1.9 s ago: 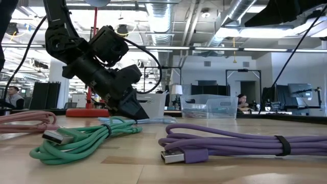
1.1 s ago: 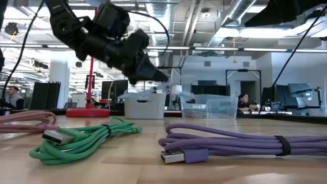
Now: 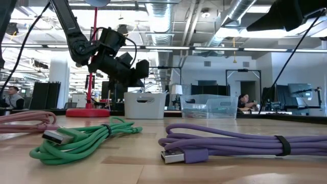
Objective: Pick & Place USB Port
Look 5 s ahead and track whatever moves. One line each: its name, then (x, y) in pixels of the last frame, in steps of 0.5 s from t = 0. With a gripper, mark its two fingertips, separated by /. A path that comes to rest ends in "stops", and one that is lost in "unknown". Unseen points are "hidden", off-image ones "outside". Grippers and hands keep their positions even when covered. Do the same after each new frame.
pink USB cable: (27, 122) (27, 122) (27, 122) (27, 122) (27, 122) (27, 122) (27, 122) (27, 122) (27, 122) (28, 124) (35, 123)
robot's left gripper: (144, 85)/(144, 85) (142, 86)/(142, 85) (145, 86)/(147, 85) (158, 79)/(158, 79) (130, 73)/(130, 73) (94, 64)/(93, 63) (57, 86)/(57, 84) (41, 118)/(42, 109) (22, 117)/(22, 101) (29, 121)/(27, 111) (52, 121)/(52, 120)

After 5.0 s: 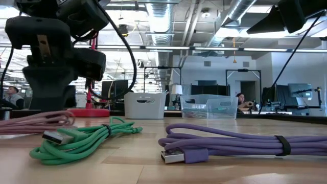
pink USB cable: (35, 123) (83, 98) (130, 73) (143, 65) (143, 78) (142, 97) (142, 99) hidden hidden hidden hidden
robot's left gripper: (52, 121)/(52, 120) (114, 60)/(114, 59) (130, 52)/(130, 51) (132, 52)/(132, 51) (134, 70)/(134, 70) (136, 85)/(137, 85) (137, 80)/(138, 79) (146, 65)/(147, 62) (138, 72)/(139, 65) (113, 85)/(115, 73) (111, 111)/(114, 101)

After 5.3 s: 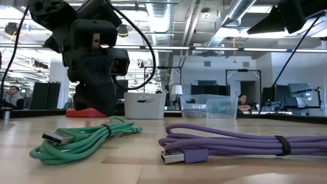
green USB cable: (85, 140) (85, 140) (85, 140) (70, 146) (107, 129) (142, 91) (147, 72) (140, 82) (143, 93) hidden hidden
robot's left gripper: (110, 113)/(112, 102) (110, 110)/(111, 98) (113, 125)/(116, 113) (114, 118)/(114, 117) (129, 103)/(129, 103) (141, 52)/(141, 52) (137, 43)/(137, 42) (131, 60)/(131, 60) (133, 83)/(133, 83) (134, 76)/(136, 75) (145, 70)/(146, 67)

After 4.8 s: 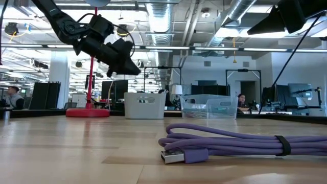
purple USB cable: (248, 144) (248, 144) (248, 144) (248, 144) (248, 144) (247, 144) (243, 142) (241, 136) (241, 143) stops
robot's left gripper: (138, 74)/(140, 72) (152, 63)/(152, 60) (155, 49)/(154, 45) (155, 49)/(154, 45) (155, 49)/(154, 45) (155, 49)/(154, 45) (155, 51)/(153, 46) (153, 53)/(152, 49) stops
robot's right gripper: (248, 32)/(249, 32) (248, 32)/(249, 32) (252, 34)/(251, 35) (263, 53)/(258, 59) (312, 73)/(301, 86) outside outside outside outside outside outside

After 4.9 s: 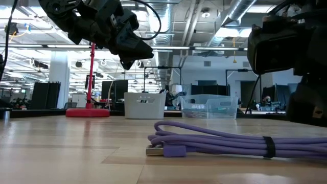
purple USB cable: (241, 143) (239, 144) (237, 145) (236, 147) (236, 147) (236, 147) (236, 147) (236, 147) (231, 146) (227, 145) (232, 140)
robot's left gripper: (152, 55)/(151, 51) (152, 57)/(150, 52) (151, 59)/(149, 54) (151, 59)/(149, 54) (151, 59)/(149, 54) (150, 59)/(149, 55) stops
robot's right gripper: outside outside outside (292, 107)/(291, 107) (280, 87)/(280, 87) (283, 82)/(275, 97) (280, 99)/(273, 110) (280, 101)/(274, 110) (306, 117)/(297, 126) outside/(326, 165) (284, 137)/(284, 137)

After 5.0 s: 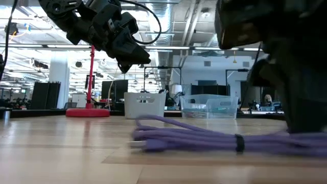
purple USB cable: (232, 140) (220, 70) (228, 52) (203, 59) (172, 61) (147, 74) (141, 85) hidden hidden hidden hidden
robot's left gripper: (149, 61)/(148, 57) (150, 60)/(148, 56) (157, 46)/(156, 41) (155, 29)/(153, 25) (142, 28)/(141, 24) (142, 30)/(140, 27) (141, 32)/(139, 29) (141, 32)/(139, 29) (141, 33)/(139, 29) (136, 43)/(136, 42) (111, 41)/(110, 40)
robot's right gripper: (284, 137)/(284, 137) (248, 68)/(248, 68) (249, 50)/(249, 50) (227, 62)/(227, 62) (188, 68)/(188, 68) (159, 78)/(159, 78) (153, 92)/(153, 92) (150, 86)/(151, 87) (154, 72)/(155, 73) (174, 56)/(175, 56) (202, 37)/(201, 38)

